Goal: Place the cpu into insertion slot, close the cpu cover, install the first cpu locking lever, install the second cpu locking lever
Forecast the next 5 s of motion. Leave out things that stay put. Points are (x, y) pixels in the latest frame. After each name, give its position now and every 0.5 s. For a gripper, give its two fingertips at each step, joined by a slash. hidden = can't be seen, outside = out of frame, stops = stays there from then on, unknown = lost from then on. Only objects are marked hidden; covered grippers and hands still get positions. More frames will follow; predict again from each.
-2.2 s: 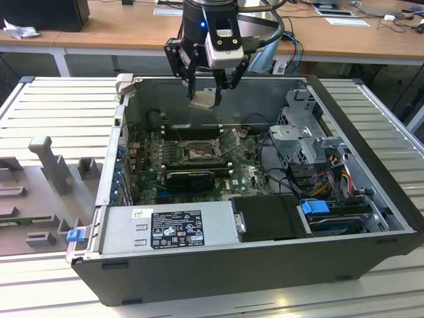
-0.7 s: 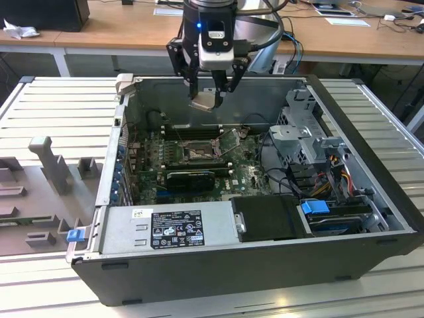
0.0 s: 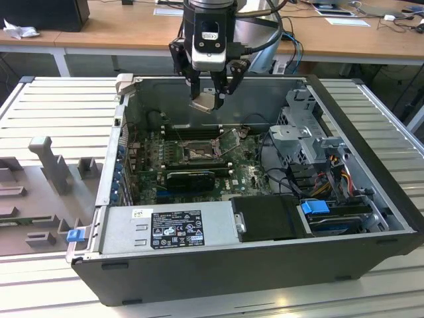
silver square CPU: (205, 102) (206, 102) (206, 103) (207, 104) (207, 105) (208, 106) (208, 107) (209, 108) (210, 110) (210, 112) (211, 115)
gripper: (217, 107)/(197, 99) (217, 108)/(198, 99) (217, 109)/(199, 100) (217, 110)/(200, 100) (217, 112)/(201, 100) (216, 113)/(203, 101) (216, 114)/(204, 102) (215, 116)/(206, 103) (215, 117)/(207, 104) (214, 119)/(208, 105) (212, 122)/(208, 108)

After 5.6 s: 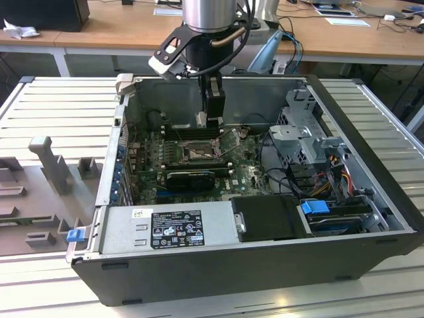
silver square CPU: (210, 119) (209, 122) (209, 125) (207, 130) (207, 132) (206, 135) (205, 138) (205, 139) (204, 141) (203, 143) (202, 144)
gripper: (212, 127)/(208, 113) (211, 130)/(208, 116) (211, 133)/(207, 119) (210, 137)/(207, 123) (209, 141)/(206, 127) (207, 144)/(205, 130) (207, 146)/(204, 132) (206, 147)/(204, 134) (205, 147)/(203, 134) (205, 150)/(203, 137) (204, 152)/(202, 139)

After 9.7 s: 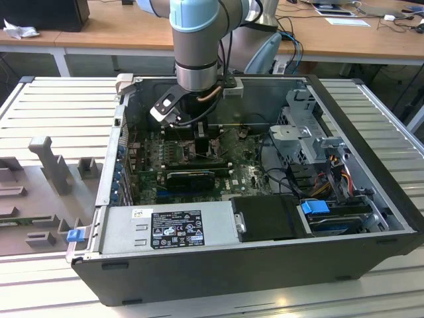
gripper: (201, 159)/(199, 144) (201, 157)/(199, 142) (201, 154)/(200, 145) (200, 149)/(200, 148) (200, 147)/(200, 147) (200, 146)/(200, 146) (201, 144)/(201, 144) (203, 144)/(203, 144) (203, 143)/(203, 143) (203, 138)/(203, 137) (204, 133)/(204, 133)

